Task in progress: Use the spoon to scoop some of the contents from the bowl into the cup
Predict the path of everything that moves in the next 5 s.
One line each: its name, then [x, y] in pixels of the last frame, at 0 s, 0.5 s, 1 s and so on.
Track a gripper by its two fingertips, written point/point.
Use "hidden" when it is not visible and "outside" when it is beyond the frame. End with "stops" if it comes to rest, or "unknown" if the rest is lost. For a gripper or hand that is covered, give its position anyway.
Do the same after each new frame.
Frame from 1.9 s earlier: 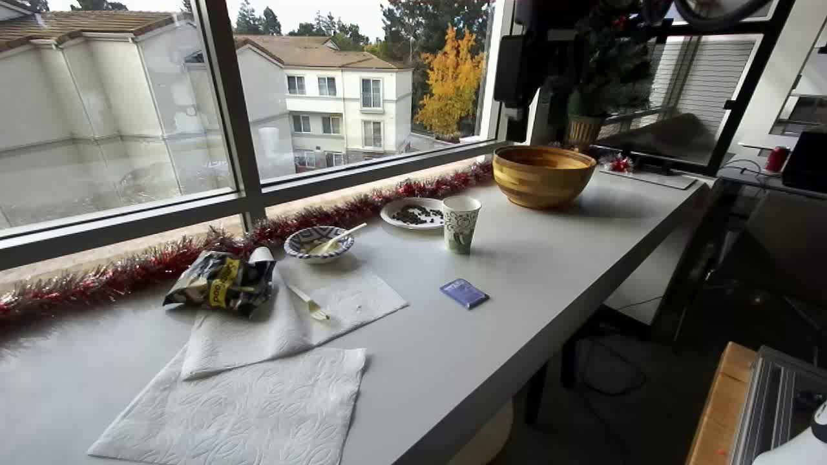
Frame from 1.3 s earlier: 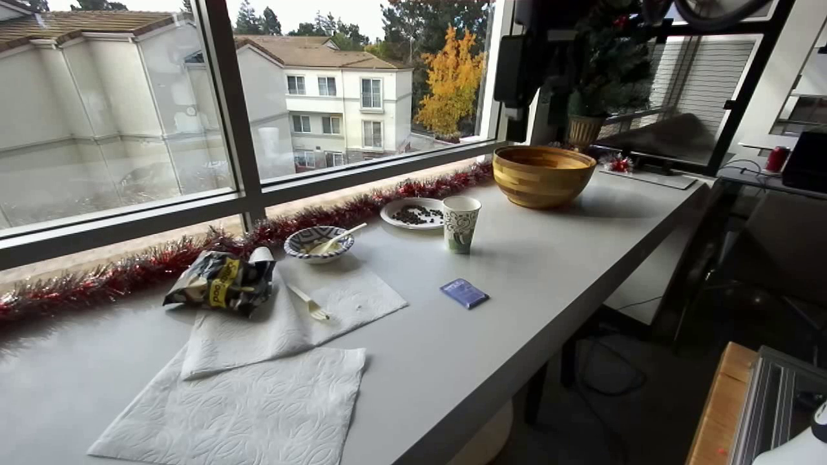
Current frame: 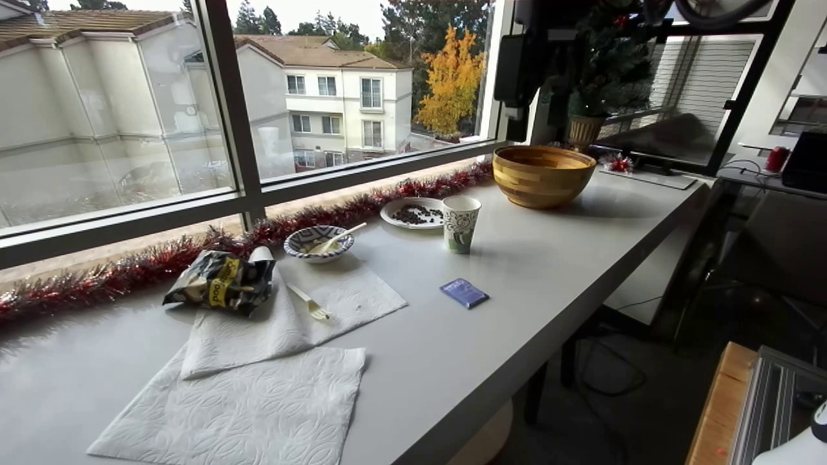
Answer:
gripper: [555, 125]/[518, 140] [529, 153]/[479, 165] [462, 176]/[410, 177] [410, 185]/[366, 178] [391, 192]/[350, 181] [384, 195]/[345, 183] [373, 209]/[341, 196] [377, 228]/[349, 216] [369, 230]/[346, 218] [360, 235]/[343, 225] [353, 237]/[339, 227]

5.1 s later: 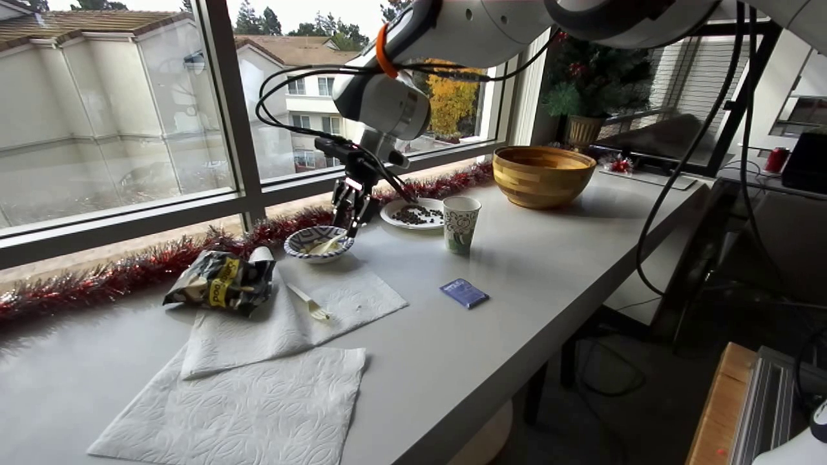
gripper: [352, 237]/[339, 227] [343, 239]/[336, 234] [344, 242]/[335, 235] [345, 240]/[341, 237] [340, 233]/[338, 231] [340, 228]/[337, 226] [341, 228]/[338, 226] [344, 224]/[341, 221] [338, 221]/[334, 219] stops

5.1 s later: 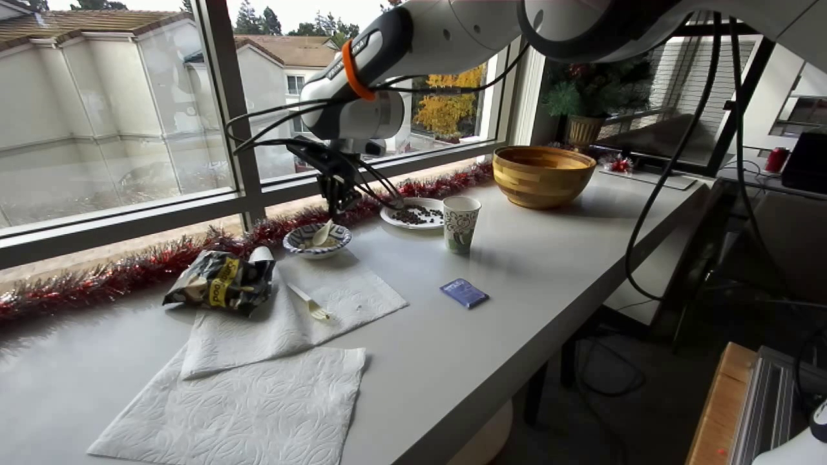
pale yellow plastic spoon: [328, 229] [327, 229] [326, 229] [324, 228] [328, 231] [337, 236] [345, 241] [347, 245] [342, 247] stops
gripper: [337, 220]/[334, 217] [337, 223]/[333, 221] [335, 223]/[332, 220] [332, 223]/[330, 220] [334, 228]/[332, 226] [346, 231]/[344, 230] [357, 236]/[353, 234] [355, 241]/[351, 240] stops

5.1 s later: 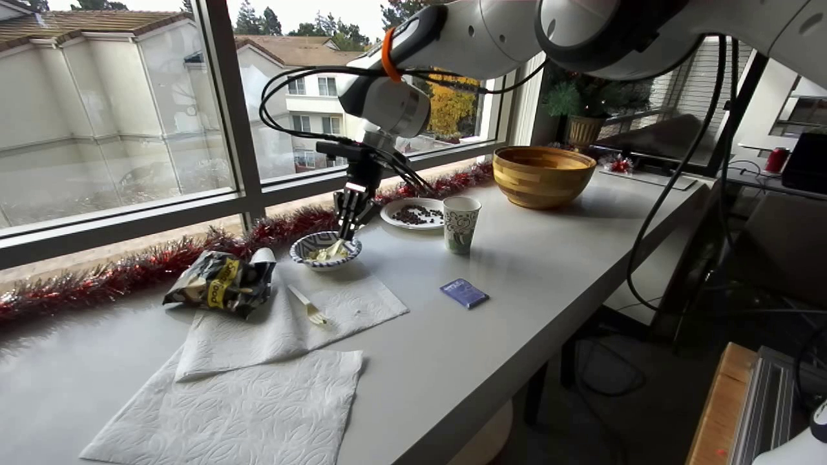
pale yellow plastic spoon: [337, 245] [339, 228] [353, 206] [380, 185] [396, 179] [412, 177] [432, 177] [453, 177] [468, 181] [477, 187] [477, 192]
gripper: [349, 241]/[346, 240] [348, 228]/[345, 226] [363, 203]/[358, 202] [393, 182]/[389, 182] [411, 176]/[407, 175] [413, 175]/[409, 175] [434, 179]/[430, 179] [465, 172]/[460, 172] [482, 174]/[477, 175] [488, 181]/[483, 182] [487, 182]/[483, 183]

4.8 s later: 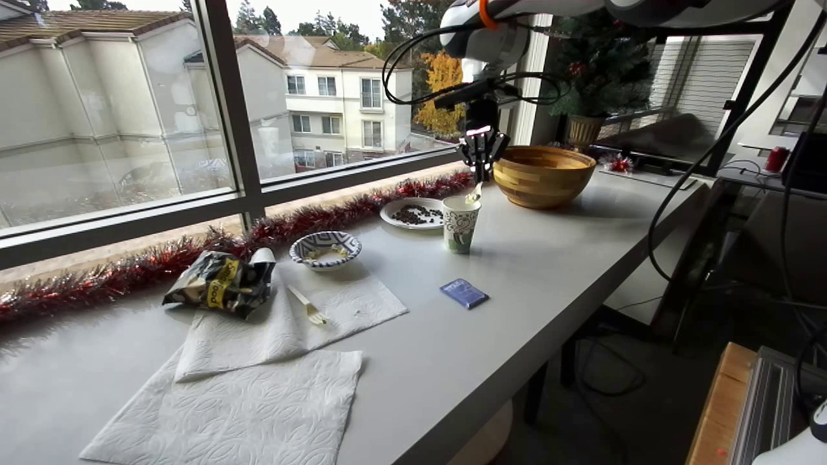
pale yellow plastic spoon: [477, 191] [477, 192] [474, 189] [448, 178] [407, 174] [392, 187] [380, 204] [375, 231] [375, 251] [376, 270] [376, 284]
gripper: [487, 182]/[482, 183] [488, 183]/[483, 184] [486, 181]/[482, 181] [460, 167]/[456, 168] [412, 169]/[407, 169] [394, 188]/[389, 188] [395, 197]/[390, 196] [387, 230]/[381, 230] [389, 261]/[384, 260] [388, 274]/[383, 273] [400, 255]/[374, 250]

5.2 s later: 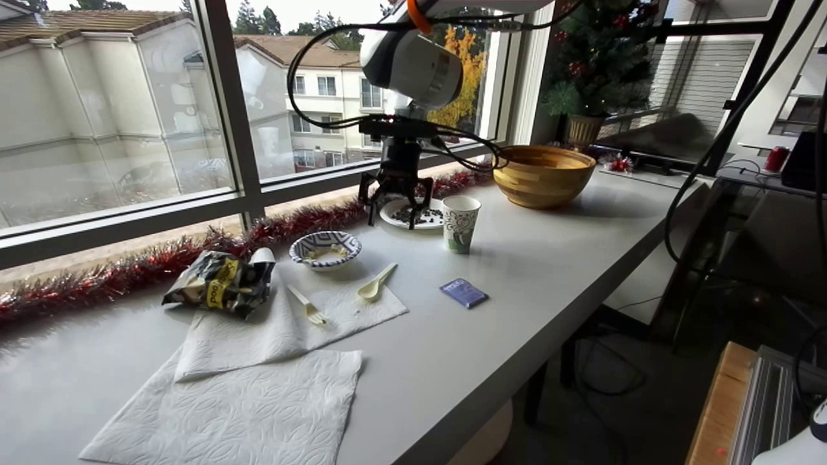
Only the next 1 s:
gripper: [412, 232]/[376, 228] [419, 195]/[374, 203] [419, 186]/[377, 199]

